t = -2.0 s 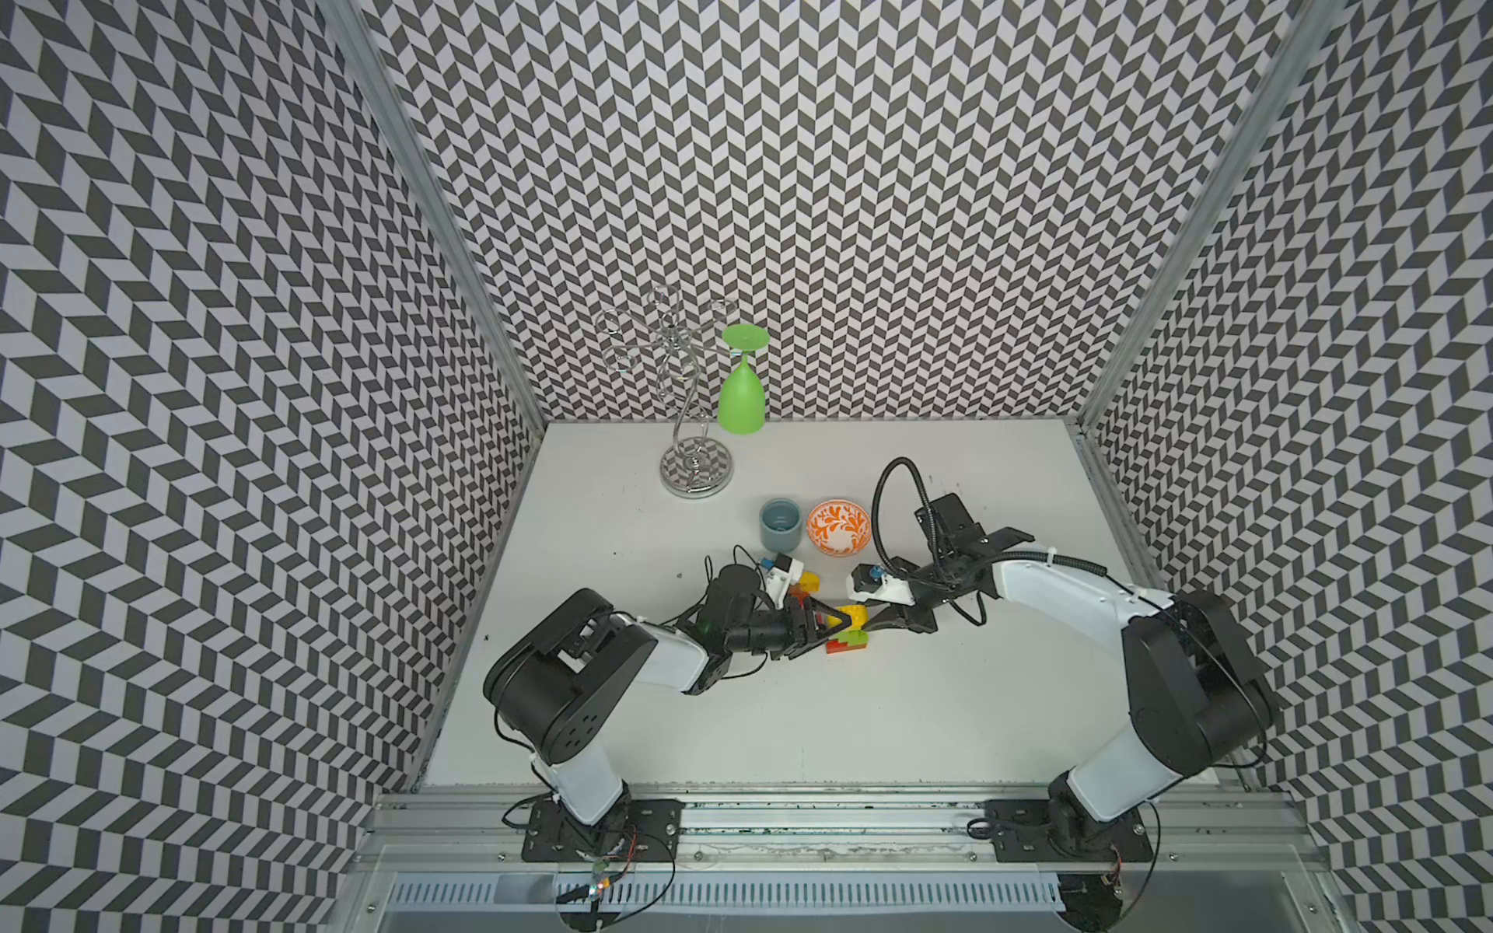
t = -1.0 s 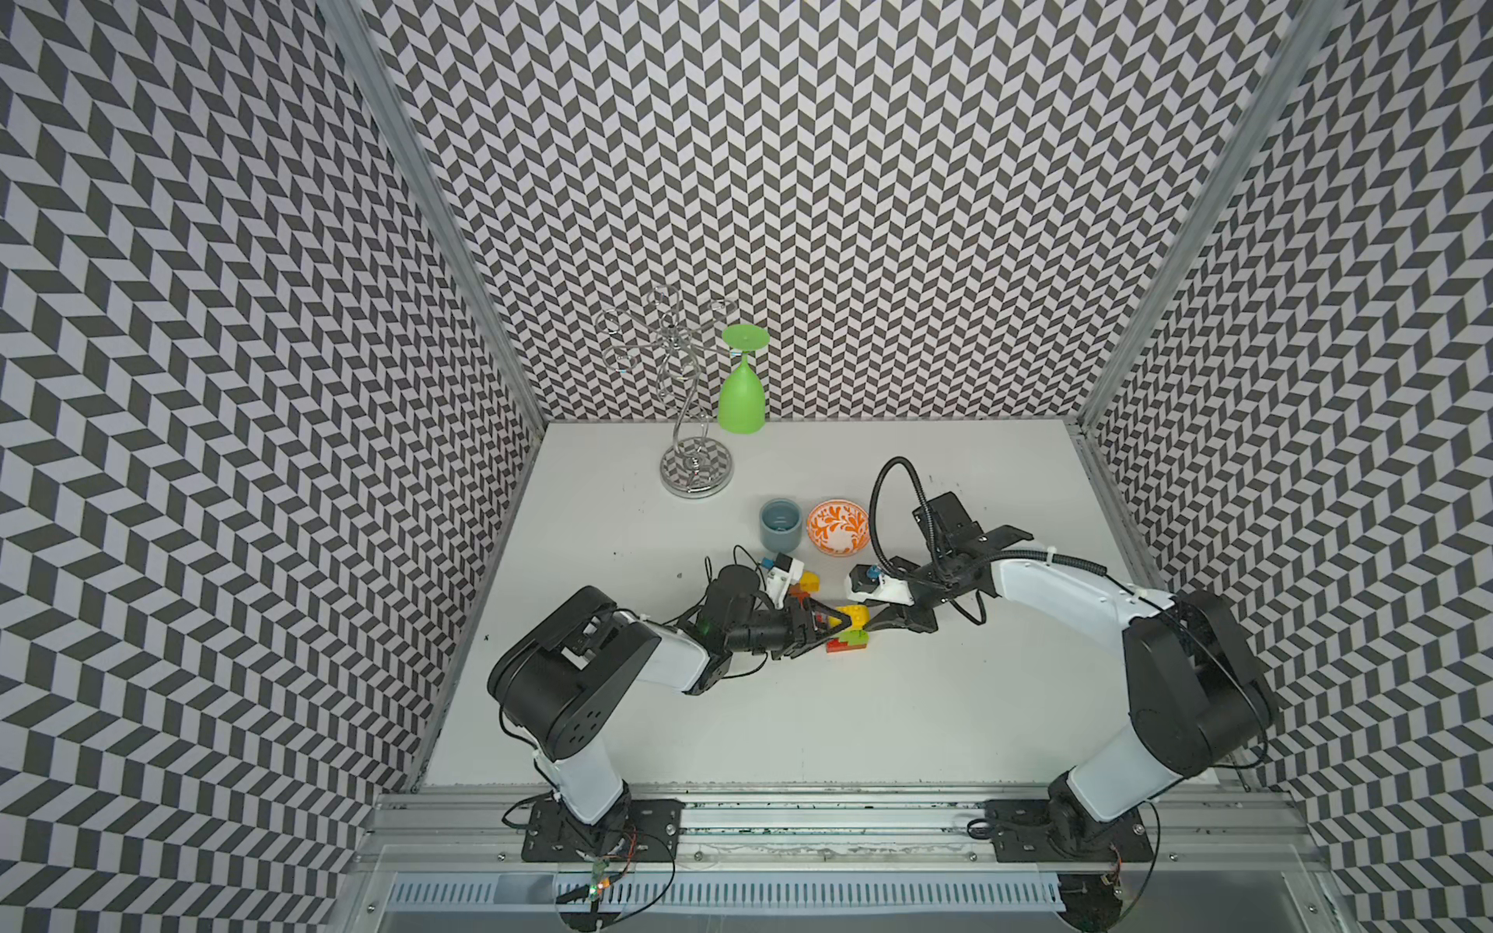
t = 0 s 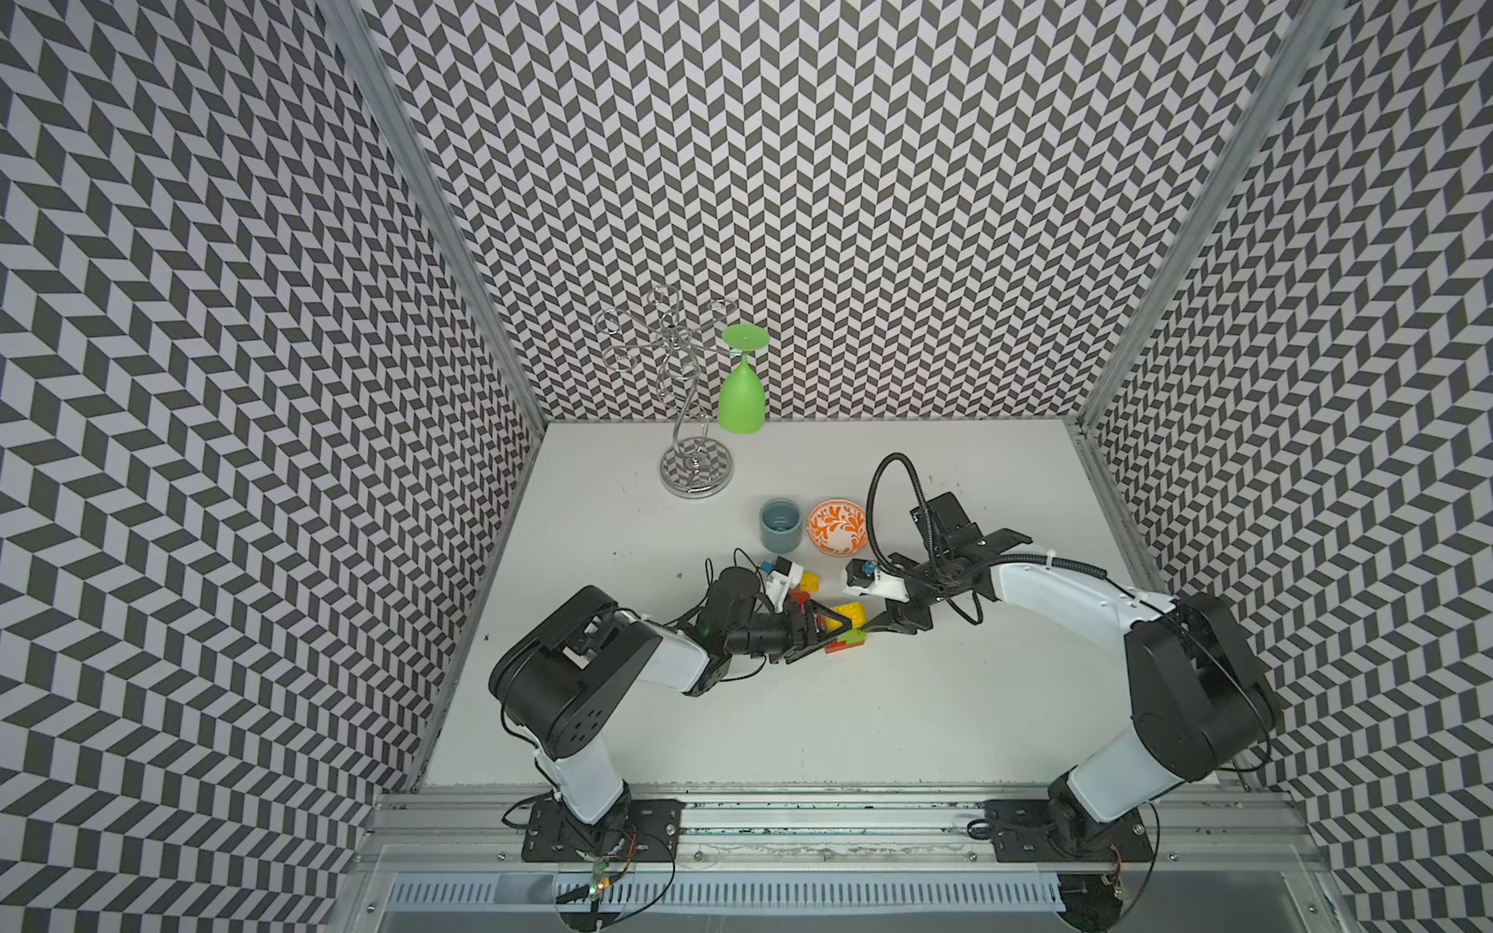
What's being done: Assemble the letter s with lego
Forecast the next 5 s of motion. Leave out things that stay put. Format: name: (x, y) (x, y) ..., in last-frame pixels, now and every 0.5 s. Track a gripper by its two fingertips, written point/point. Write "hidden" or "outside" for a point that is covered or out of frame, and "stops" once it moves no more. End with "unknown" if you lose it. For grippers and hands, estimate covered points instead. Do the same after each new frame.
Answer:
left gripper: (851, 620)/(849, 627) (849, 620)/(847, 627) (784, 574)/(782, 581) (750, 548)/(747, 555) (743, 542)/(740, 550) stops
right gripper: (856, 627)/(854, 618) (868, 646)/(870, 639) (853, 653)/(855, 647) (848, 669)/(851, 665) (842, 673)/(844, 668) (836, 675)/(840, 670) (838, 679)/(841, 674) (840, 675)/(849, 660) (836, 657)/(854, 642) (831, 644)/(844, 630) (846, 618)/(856, 606)

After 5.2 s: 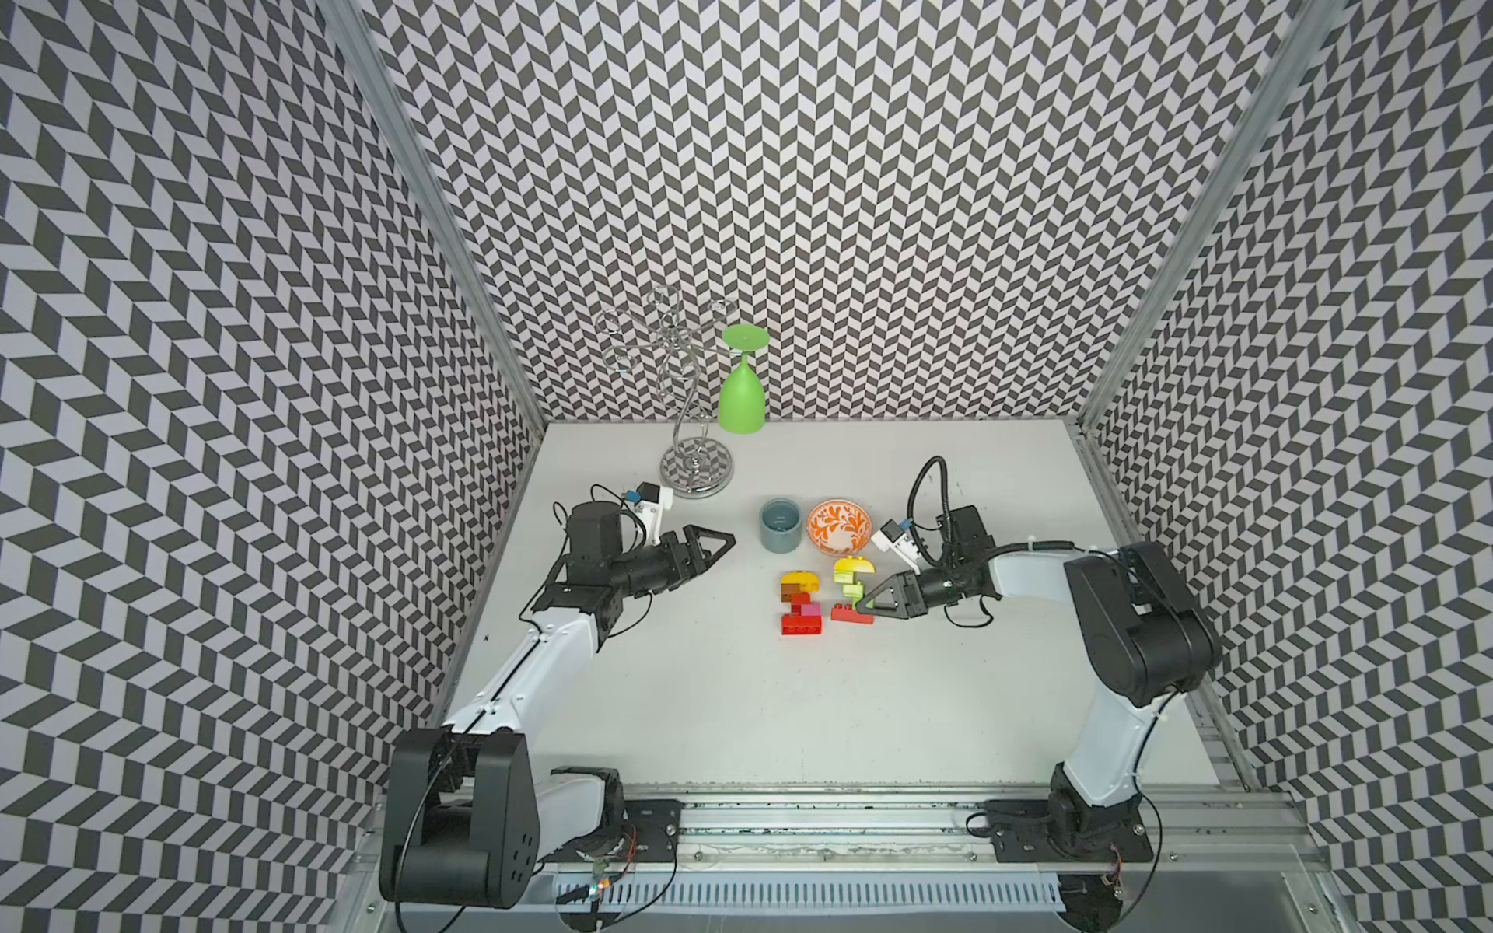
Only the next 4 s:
yellow, green and red lego stack: (854, 590) (856, 598) (856, 599) (862, 599) (885, 599) stops
left gripper: (735, 536)/(735, 543) (734, 535)/(732, 543) (731, 530)/(730, 539) (724, 527)/(724, 537) (699, 504)/(700, 513) (663, 497)/(665, 507) (632, 523)/(631, 530) (619, 540)/(617, 547) (649, 527)/(647, 534)
right gripper: (854, 606)/(861, 595) (856, 609)/(864, 599) (856, 609)/(865, 599) (876, 613)/(861, 595) (884, 599)/(874, 588) (916, 586)/(910, 575) (967, 565)/(966, 550) (975, 542)/(977, 525) (975, 543)/(977, 527)

